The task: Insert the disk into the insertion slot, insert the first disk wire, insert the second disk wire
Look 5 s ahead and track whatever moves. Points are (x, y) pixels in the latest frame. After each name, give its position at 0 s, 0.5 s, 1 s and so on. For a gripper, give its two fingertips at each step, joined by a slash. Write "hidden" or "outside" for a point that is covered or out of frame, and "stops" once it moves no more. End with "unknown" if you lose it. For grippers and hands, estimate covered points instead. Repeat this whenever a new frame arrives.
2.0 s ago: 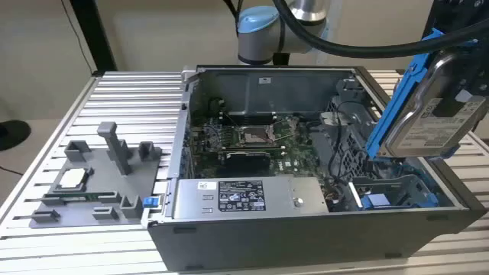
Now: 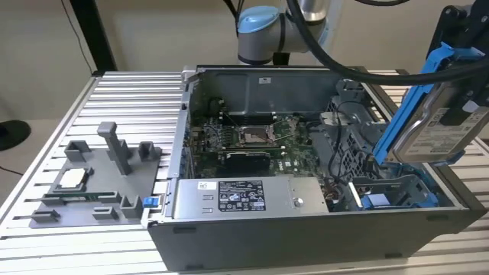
hard disk in blue caddy: (439, 112) (439, 119) (434, 127) (428, 133) (422, 139) (418, 144) (413, 149) (409, 154) (406, 157) (403, 160) (401, 162)
gripper: (443, 115)/(443, 115) (445, 123)/(445, 123) (441, 129)/(441, 129) (435, 135)/(435, 135) (429, 140)/(429, 140) (424, 145)/(424, 145) (419, 150)/(419, 150) (416, 154)/(416, 154) (412, 158)/(412, 158) (410, 159)/(410, 159) (407, 161)/(407, 161)

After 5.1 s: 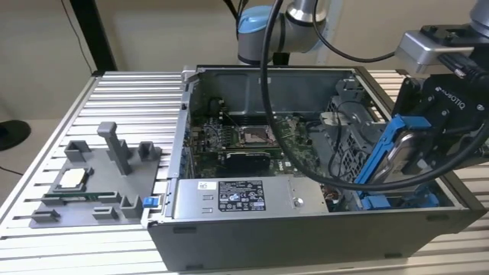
hard disk in blue caddy: (400, 163) (387, 183) (372, 209) stops
gripper: (407, 161)/(407, 161) (401, 150)/(416, 172) (395, 135)/(429, 183) (394, 133)/(427, 180) (398, 130)/(431, 175) (399, 129)/(431, 174) (396, 127)/(426, 172) (392, 128)/(422, 173) (392, 128)/(422, 173) (394, 128)/(424, 173) (397, 128)/(427, 172)

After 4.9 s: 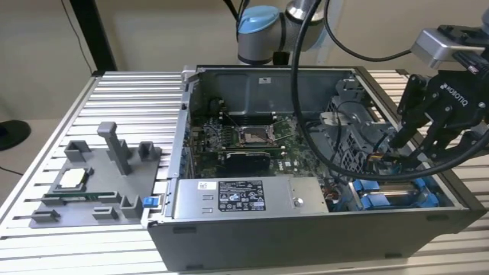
gripper: (396, 128)/(426, 172) (398, 128)/(428, 173) (397, 129)/(427, 174) (395, 129)/(423, 173) (392, 128)/(419, 171) (389, 128)/(415, 170) (389, 128)/(414, 171) (388, 129)/(413, 171) (391, 140)/(405, 163) (394, 153)/(394, 153) (394, 154)/(394, 154)

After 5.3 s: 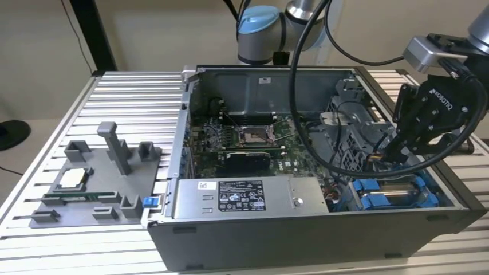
multicolored disk wire with black connector: (380, 158) (380, 159) (381, 160) (383, 160) (385, 161) (386, 162) stops
gripper: (394, 154)/(394, 154) (394, 154)/(394, 154) (397, 156)/(397, 156) (401, 159)/(401, 159) (405, 160)/(405, 160) stops

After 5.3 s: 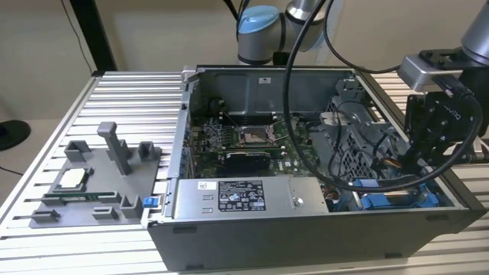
gripper: (412, 164)/(412, 164) (410, 167)/(410, 167) (409, 168)/(409, 168) (408, 169)/(408, 169) (409, 171)/(409, 171) (409, 171)/(409, 171) stops

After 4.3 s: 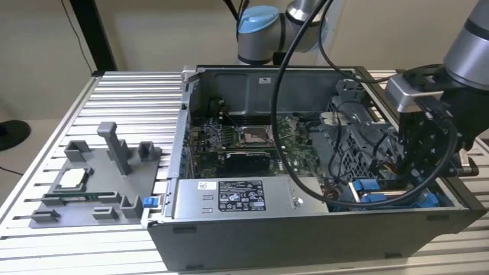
gripper: (407, 173)/(407, 173) (407, 173)/(407, 173) (406, 175)/(406, 175) (404, 176)/(404, 176) (404, 176)/(404, 176) (395, 152)/(422, 195) (397, 149)/(424, 193) (403, 141)/(433, 185) (404, 138)/(435, 181) (404, 135)/(434, 177) (402, 134)/(432, 175)

